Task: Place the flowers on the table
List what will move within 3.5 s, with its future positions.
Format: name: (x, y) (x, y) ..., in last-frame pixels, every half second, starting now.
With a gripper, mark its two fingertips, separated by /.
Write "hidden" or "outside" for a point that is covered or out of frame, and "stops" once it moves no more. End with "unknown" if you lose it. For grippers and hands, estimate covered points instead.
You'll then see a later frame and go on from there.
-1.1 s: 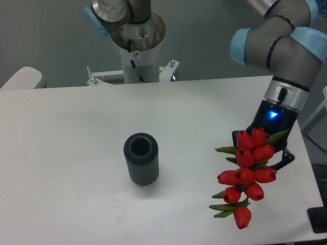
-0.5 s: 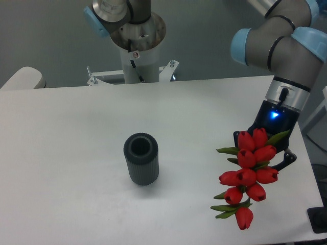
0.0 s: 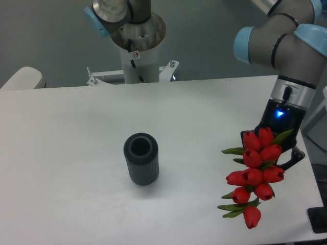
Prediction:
red tulip bouquet: (258, 171) (259, 165) (254, 157) (244, 150) (237, 146) (235, 150) (231, 156) (223, 156)
gripper: (260, 187)/(249, 181) (271, 179)/(260, 175) (262, 164)/(254, 160) (252, 153)/(245, 148) (240, 152)/(234, 147) (238, 154)/(231, 149) (253, 165)/(232, 151) (274, 189)/(248, 170)

